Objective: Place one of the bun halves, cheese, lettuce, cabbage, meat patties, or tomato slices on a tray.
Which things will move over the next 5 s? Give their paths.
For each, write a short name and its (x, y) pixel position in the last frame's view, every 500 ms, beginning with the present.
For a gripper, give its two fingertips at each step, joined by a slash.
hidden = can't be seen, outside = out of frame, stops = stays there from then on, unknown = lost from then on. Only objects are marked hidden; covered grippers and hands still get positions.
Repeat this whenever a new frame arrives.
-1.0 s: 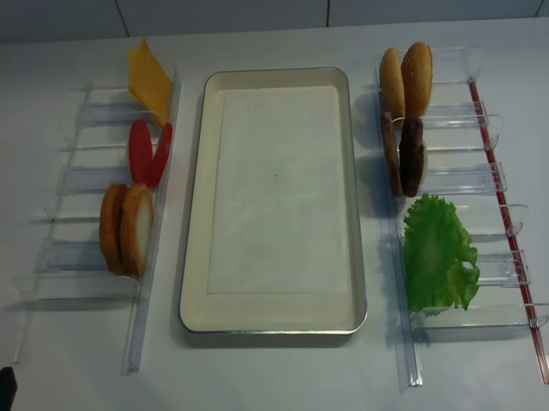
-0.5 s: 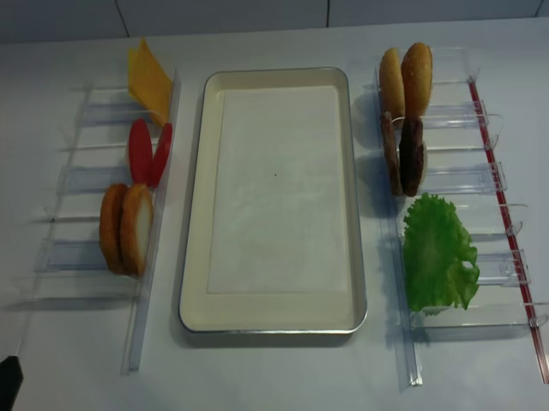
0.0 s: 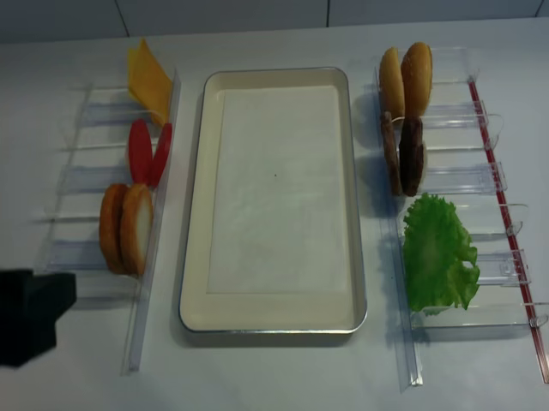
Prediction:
bun half with pale cut face: (136, 229) (136, 229) (136, 230) (136, 230) (138, 220) (143, 203) (147, 186) (193, 180) (228, 194) (259, 210) (283, 222)
brown bun half: (116, 229) (116, 229) (116, 229) (116, 229) (119, 229) (123, 229) (127, 229) stops
black robot gripper: (70, 277)/(74, 288) (104, 236)/(109, 243) (119, 223)/(135, 226) (121, 218)/(146, 222) (123, 206)/(149, 210) (124, 190)/(147, 194) (125, 174)/(144, 179) (171, 171)/(187, 175) (205, 185)/(220, 187) (237, 201)/(251, 201) (260, 214)/(274, 212)

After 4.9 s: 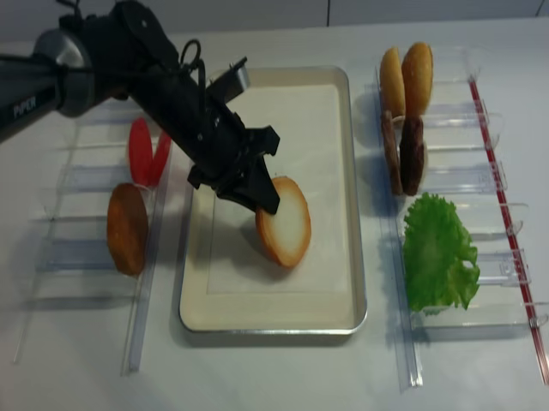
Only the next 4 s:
bun half with pale cut face: (283, 222) (281, 224) (275, 228) stops
black robot gripper: (261, 213)/(274, 212) (258, 217)/(270, 216) (244, 218)/(266, 212) (209, 185)/(231, 185) (175, 152)/(196, 158) (99, 232)/(112, 238) (24, 312)/(29, 319) (2, 387)/(4, 391) (16, 375)/(51, 404)

